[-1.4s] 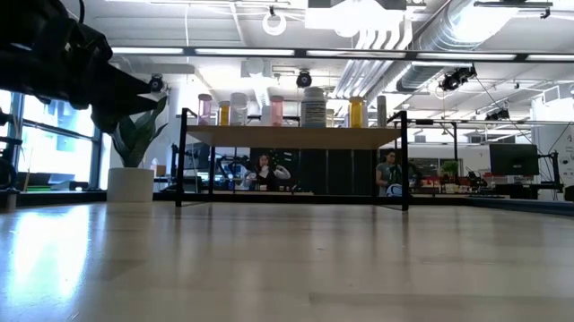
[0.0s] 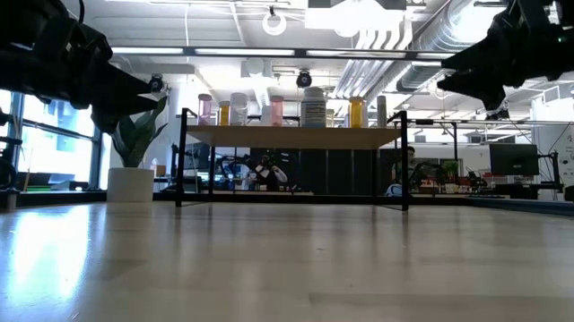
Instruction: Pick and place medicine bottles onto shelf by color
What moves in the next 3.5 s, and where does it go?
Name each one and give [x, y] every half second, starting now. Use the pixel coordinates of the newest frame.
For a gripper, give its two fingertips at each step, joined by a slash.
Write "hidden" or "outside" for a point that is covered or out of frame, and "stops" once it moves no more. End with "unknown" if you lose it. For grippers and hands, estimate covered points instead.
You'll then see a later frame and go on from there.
robot's right gripper: [440, 66]/[436, 84] [444, 77]/[437, 97] stops

